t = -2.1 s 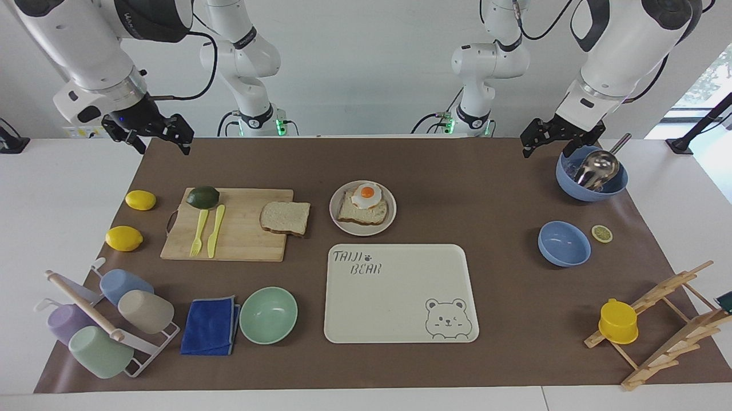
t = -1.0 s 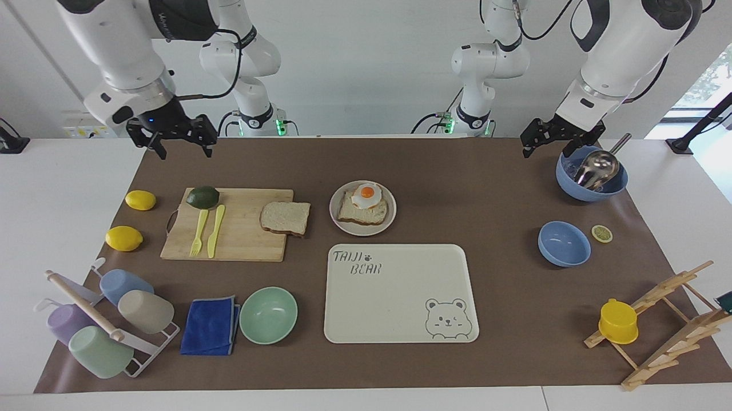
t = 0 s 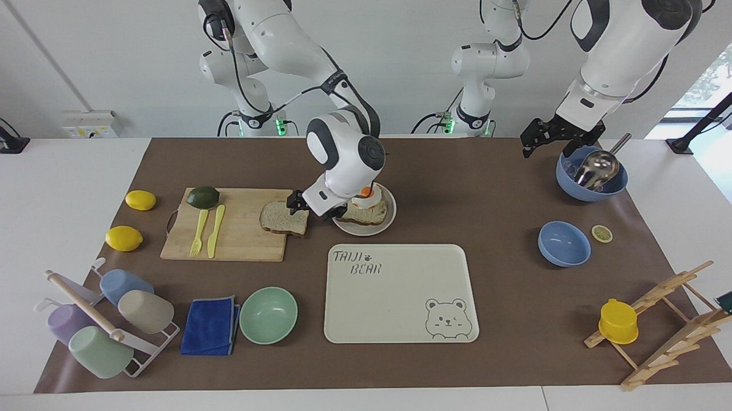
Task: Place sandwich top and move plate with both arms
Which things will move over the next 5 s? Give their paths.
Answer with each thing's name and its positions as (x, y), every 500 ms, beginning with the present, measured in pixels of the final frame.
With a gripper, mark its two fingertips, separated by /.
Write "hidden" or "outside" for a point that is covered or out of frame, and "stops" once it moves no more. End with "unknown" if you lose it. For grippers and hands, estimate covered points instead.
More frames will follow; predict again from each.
plain bread slice: (285, 217) (285, 217) (285, 217) (285, 217) (285, 217) (284, 217) (282, 218) (296, 213) (332, 203) (355, 204) (362, 208)
robot's right gripper: (291, 214)/(320, 220) (287, 220)/(316, 225) (286, 216)/(313, 221) (285, 214)/(313, 219) (285, 215)/(311, 219) (284, 213)/(309, 217) (288, 214)/(305, 216) (299, 210)/(303, 210) (348, 186)/(351, 186) (358, 193)/(361, 193) (367, 199)/(374, 198)

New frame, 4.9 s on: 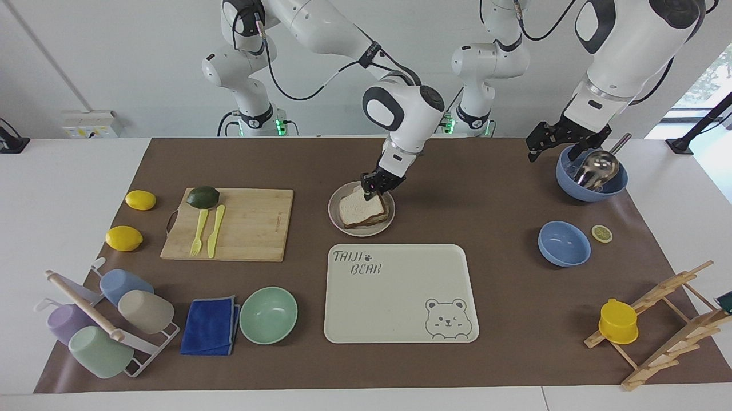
plain bread slice: (361, 208) (362, 208) (363, 208) (363, 208) (363, 208) (363, 208) (362, 208) (364, 210) (369, 213) (396, 225) (411, 267)
round beige plate: (363, 208) (363, 208) (363, 208) (363, 208) (363, 208) (363, 208) (363, 208) (364, 209) (369, 212) (394, 222) (408, 263)
bread slice with fried egg: (363, 205) (363, 205) (363, 205) (363, 205) (363, 205) (363, 205) (363, 205) (364, 207) (369, 210) (394, 219) (408, 260)
robot's left gripper: (534, 159)/(571, 157) (531, 160)/(567, 159) (491, 169)/(524, 168) (419, 177)/(449, 177) (392, 195)/(420, 195) (389, 205)/(414, 204) (386, 207)/(405, 207) (392, 208)/(393, 208) (394, 207)/(395, 207) (429, 213)/(430, 213) (447, 256)/(448, 256)
robot's right gripper: (367, 198)/(372, 197) (351, 196)/(380, 195) (256, 157)/(296, 158) (193, 151)/(234, 156) (166, 151)/(206, 156) (165, 150)/(205, 154) (162, 151)/(202, 154) (158, 150)/(198, 154) (144, 151)/(185, 152) stops

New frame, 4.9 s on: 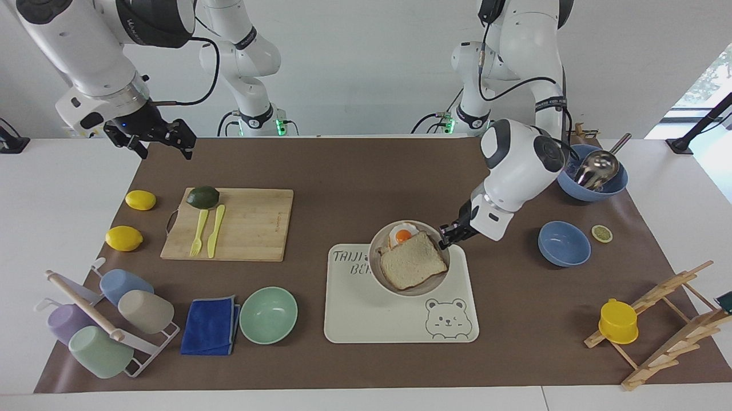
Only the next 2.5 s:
plain bread slice: (412, 261) (409, 292) (405, 298) stops
round beige plate: (408, 258) (406, 287) (405, 292) stops
bread slice with fried egg: (408, 255) (406, 285) (404, 290) stops
robot's left gripper: (443, 247)/(444, 246) (439, 276)/(441, 276) (440, 278)/(443, 277) (455, 273)/(476, 267) (510, 223)/(542, 216) (527, 148)/(564, 145)

